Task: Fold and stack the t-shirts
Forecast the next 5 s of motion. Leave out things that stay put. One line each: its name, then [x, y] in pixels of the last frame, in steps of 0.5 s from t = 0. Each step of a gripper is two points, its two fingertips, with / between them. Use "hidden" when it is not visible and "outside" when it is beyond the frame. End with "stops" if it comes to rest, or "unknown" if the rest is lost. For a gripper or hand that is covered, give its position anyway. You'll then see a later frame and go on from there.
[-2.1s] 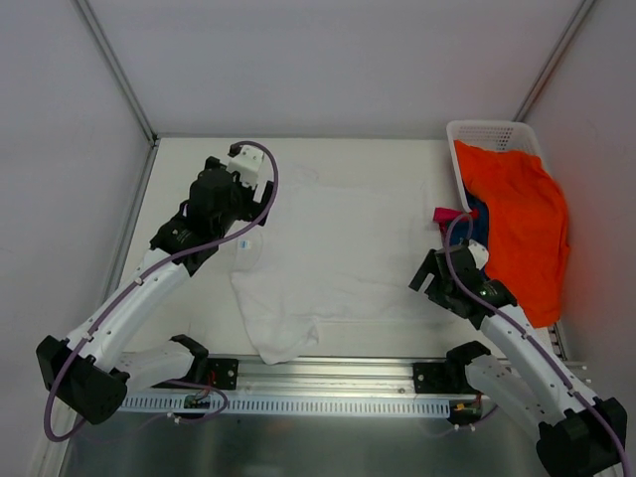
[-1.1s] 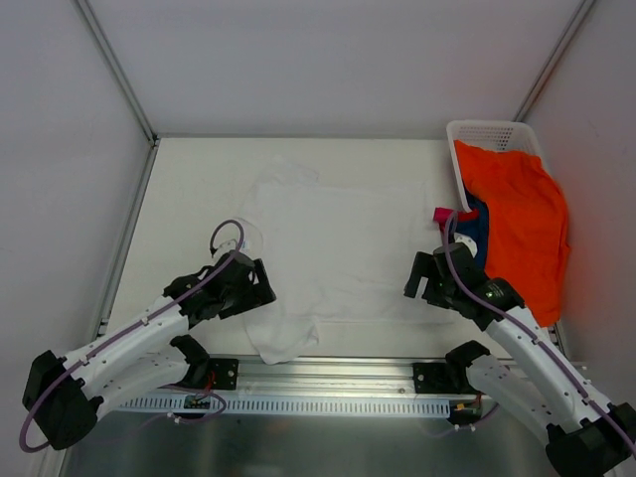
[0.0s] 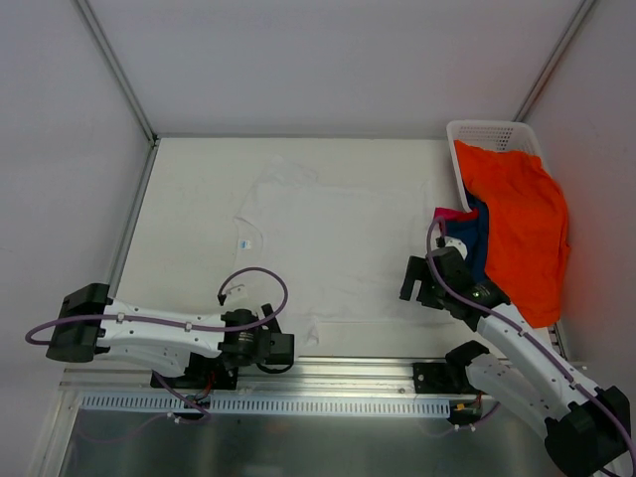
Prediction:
robot's left gripper: [238, 352]/[273, 339] [254, 350]/[278, 342] [269, 340]/[270, 340] [264, 333]/[265, 333] [252, 325]/[253, 325] [251, 324]/[252, 323] [252, 323]/[252, 323] [252, 323]/[253, 323] [253, 324]/[254, 323] [270, 314]/[271, 314] [264, 287]/[265, 287]
robot's right gripper: [403, 291]/[436, 298] [402, 292]/[436, 300] [402, 295]/[436, 303] [421, 302]/[457, 314] [420, 310]/[455, 324] [408, 310]/[437, 323] [422, 315]/[450, 334] [431, 318]/[447, 329] [440, 321]/[440, 321] [439, 313]/[439, 313] [440, 295]/[440, 295]

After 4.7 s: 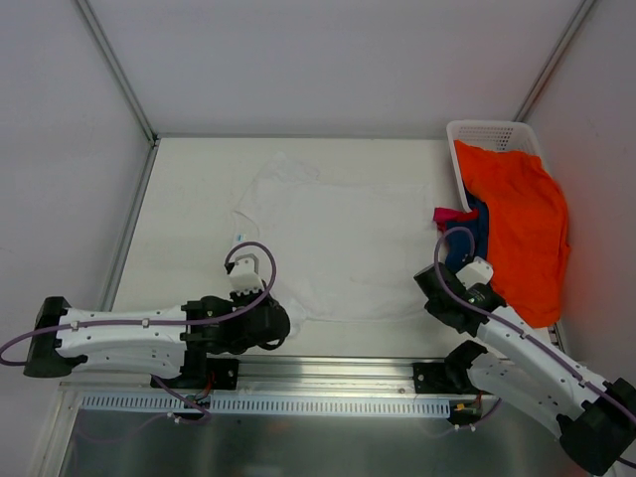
white t-shirt: [329, 248] [330, 240] [330, 234] [330, 232] [330, 231] stops
robot's left gripper: [276, 302]/[277, 302] [250, 276]/[251, 276] [245, 254]/[246, 254] [262, 248]/[263, 248] [263, 236]/[264, 236] [266, 239]/[267, 238] [267, 227]/[268, 227] [248, 218]/[281, 214] [249, 210]/[283, 205] [224, 226]/[260, 221] [216, 249]/[251, 244]
robot's right gripper: [440, 305]/[440, 305] [438, 287]/[438, 287] [435, 276]/[435, 276] [434, 267]/[434, 267] [433, 259]/[433, 259] [432, 257]/[432, 257] [434, 250]/[434, 250] [420, 242]/[448, 255] [422, 228]/[452, 242] [319, 222]/[349, 226] [264, 231]/[291, 233]

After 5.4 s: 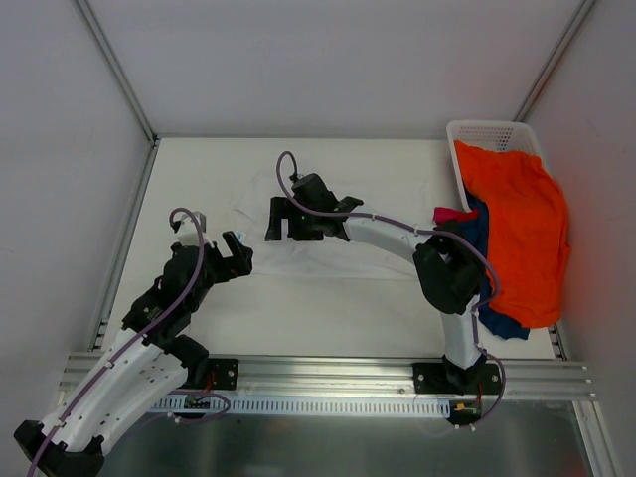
robot's right gripper: [268, 238]/[297, 238] [278, 239]/[307, 239] [280, 248]/[301, 248] [290, 252]/[296, 252] [290, 246]/[291, 246] [293, 232]/[293, 232] [294, 226]/[325, 228] [285, 195]/[317, 193] [304, 213]/[304, 213] [294, 244]/[294, 244] [286, 235]/[286, 235]

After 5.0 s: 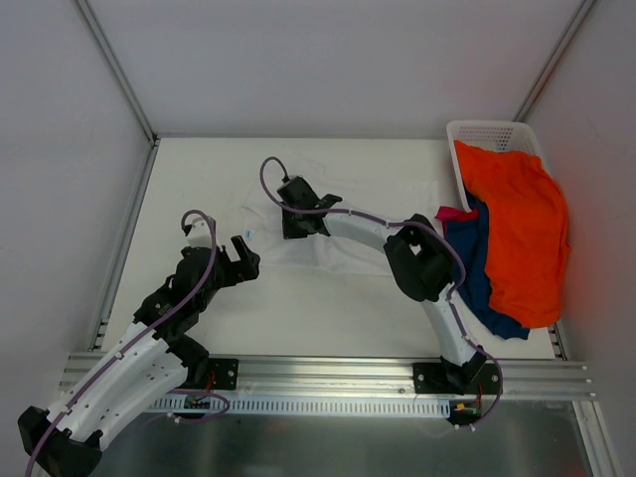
white t-shirt: [337, 222] [338, 221] [341, 217] [343, 216] [344, 216] [342, 218] [339, 220] [336, 223] [314, 232] stops
robot's left gripper: [224, 262]/[257, 255] [224, 263]/[257, 257] [225, 265]/[258, 259] [226, 269]/[259, 262] [242, 244]/[276, 243] [275, 192]/[306, 195] [262, 227]/[291, 223] [252, 239]/[282, 233] [224, 248]/[257, 241] [243, 134]/[276, 135] [210, 157]/[235, 152]
robot's right gripper: [287, 236]/[287, 236] [286, 235]/[286, 235] [290, 226]/[290, 226] [301, 163]/[330, 165] [329, 181]/[362, 183] [355, 239]/[386, 239] [365, 241]/[397, 243] [381, 246]/[413, 251] [385, 251]/[418, 256] [371, 249]/[404, 252] [369, 256]/[403, 255]

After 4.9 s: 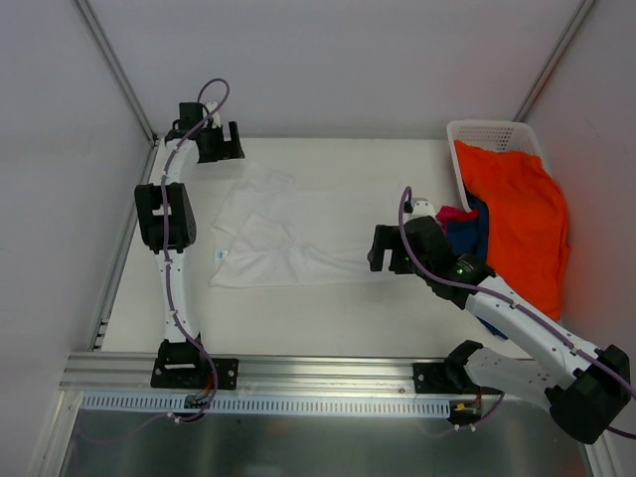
robot's left gripper: [219, 159]/[246, 155] [225, 160]/[245, 154] [231, 166]/[249, 158] [237, 166]/[253, 153] [256, 169]/[269, 156] [267, 170]/[268, 169] [266, 173]/[266, 173] stops
robot's right gripper: [370, 255]/[404, 255] [373, 257]/[407, 256] [378, 253]/[413, 252] [382, 253]/[417, 253] [387, 252]/[422, 251] [394, 254]/[430, 254] [377, 229]/[411, 231] [401, 165]/[423, 181] [404, 158]/[428, 172] [391, 178]/[416, 190] [392, 175]/[414, 187]

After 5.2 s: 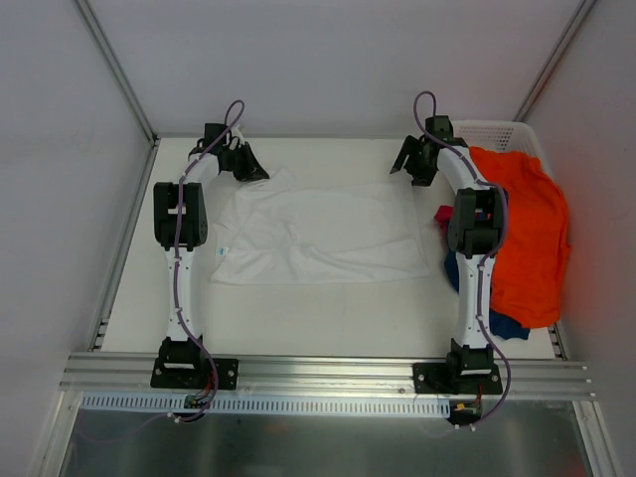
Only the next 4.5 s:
white t-shirt: [315, 233] [315, 233] [315, 231] [315, 229] [315, 228] [317, 237] [318, 245] [319, 250] stops
robot's left gripper: [269, 176]/[269, 176] [269, 176]/[269, 176] [267, 175]/[267, 175] [260, 156]/[261, 156] [256, 161]/[256, 161] [253, 182]/[253, 182] [255, 208]/[256, 208] [245, 238]/[246, 238] [233, 254]/[238, 255] [212, 202]/[224, 202]
robot's right gripper: [393, 174]/[411, 184] [402, 182]/[402, 182] [403, 184]/[403, 184] [404, 183]/[405, 183] [407, 178]/[407, 178] [412, 199]/[412, 199] [415, 223]/[415, 223] [419, 240]/[419, 240] [413, 247]/[443, 258] [375, 230]/[407, 236]

